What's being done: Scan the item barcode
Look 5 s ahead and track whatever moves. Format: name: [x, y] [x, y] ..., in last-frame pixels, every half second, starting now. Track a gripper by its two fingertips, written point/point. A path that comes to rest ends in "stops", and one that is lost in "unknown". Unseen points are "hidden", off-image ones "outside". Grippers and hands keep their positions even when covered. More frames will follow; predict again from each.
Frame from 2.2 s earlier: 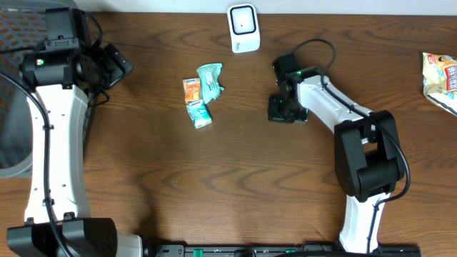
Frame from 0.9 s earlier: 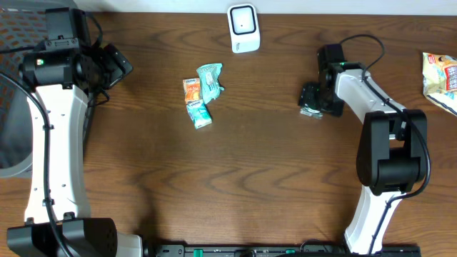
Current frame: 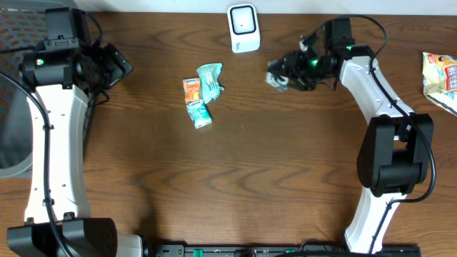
small dark box with round label: [278, 79] [269, 74] [259, 71] hidden hidden hidden hidden [393, 72] hidden hidden hidden
robot's right gripper: [268, 69]/[277, 79] [260, 61]/[262, 79] [253, 60]/[260, 75] [230, 11]/[245, 16] outside [262, 2]/[278, 4] [384, 29]/[406, 36] [399, 56]/[432, 69] [365, 51]/[368, 52] [382, 67]/[385, 68] [393, 71]/[398, 72]

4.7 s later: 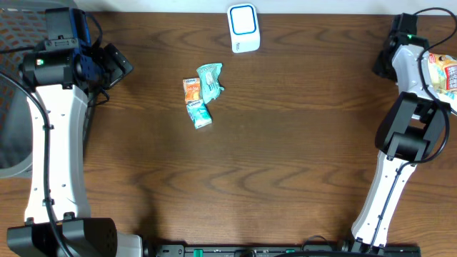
mint green wipes packet: [210, 82] [210, 82] [210, 82] [210, 82] [225, 86] [257, 91] [264, 88] [266, 85] [270, 85] [260, 96] [264, 106]
robot's right gripper: [395, 73]/[399, 74] [345, 49]/[358, 55] [221, 60]/[247, 60] [211, 78]/[228, 77] [226, 88]/[239, 87] [258, 72]/[282, 68] [245, 97]/[262, 84] [257, 98]/[269, 89] [268, 92]/[268, 92] [257, 94]/[257, 94] [276, 103]/[284, 111]

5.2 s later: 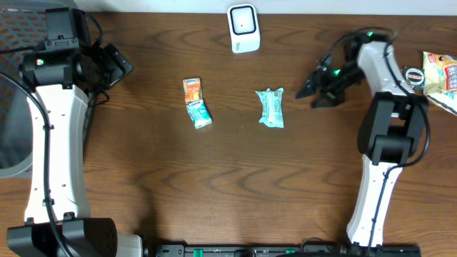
mint green wipes packet: [271, 108] [271, 108] [274, 106] [286, 99] [287, 98] [286, 97] [284, 88] [267, 61] [259, 47] hidden [247, 9]
robot's right gripper: [299, 96]/[312, 104] [268, 108]/[268, 108] [263, 119]/[263, 119] [309, 89]/[312, 89] [286, 83]/[312, 89] [280, 93]/[289, 97] [281, 93]/[281, 93] [262, 46]/[262, 46] [252, 45]/[252, 45] [265, 16]/[265, 16] outside

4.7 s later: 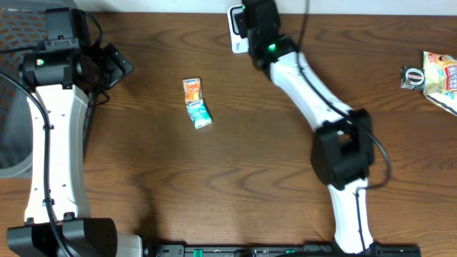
mint green wipes packet: hidden [247, 9] hidden hidden hidden [423, 80] stops
robot's right gripper: [253, 0]/[253, 0] [237, 2]/[237, 2] [237, 6]/[237, 6] [357, 4]/[358, 4] [435, 53]/outside [389, 42]/[416, 52] [272, 41]/[289, 44] [210, 86]/[222, 84] [198, 104]/[209, 102] [199, 110]/[210, 109] [199, 117]/[202, 117]

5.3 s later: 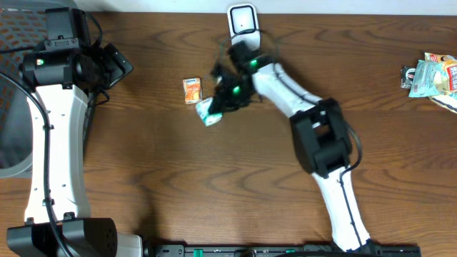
teal tissue pack: [208, 112] [252, 66] [245, 68] hidden hidden hidden hidden hidden [443, 79] stops
robot's right gripper: [211, 112]/[211, 112] [253, 67]/[253, 67] [247, 70]/[247, 70] [256, 73]/[256, 73] [256, 9]/[256, 9] [250, 6]/[250, 6] [319, 15]/[319, 15] [446, 53]/[446, 53] [452, 66]/outside [407, 12]/[430, 15] [231, 41]/[247, 36]

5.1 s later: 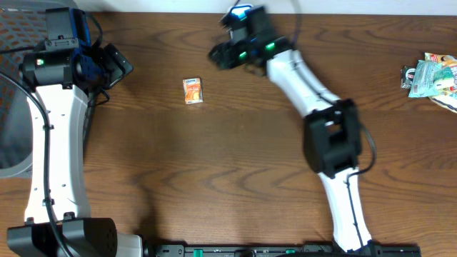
orange tissue pack: [193, 91] [195, 92] [200, 92] [207, 93] [213, 94] [213, 94] [233, 78] [250, 61] [253, 67] [252, 24] hidden
robot's right gripper: [208, 57]/[225, 52] [192, 86]/[205, 83] [210, 87]/[227, 83] [211, 91]/[229, 87] [208, 87]/[227, 87] [216, 94]/[218, 95] [238, 67]/[238, 67] [263, 52]/[263, 52] [256, 62]/[256, 62] [257, 27]/[257, 27] outside

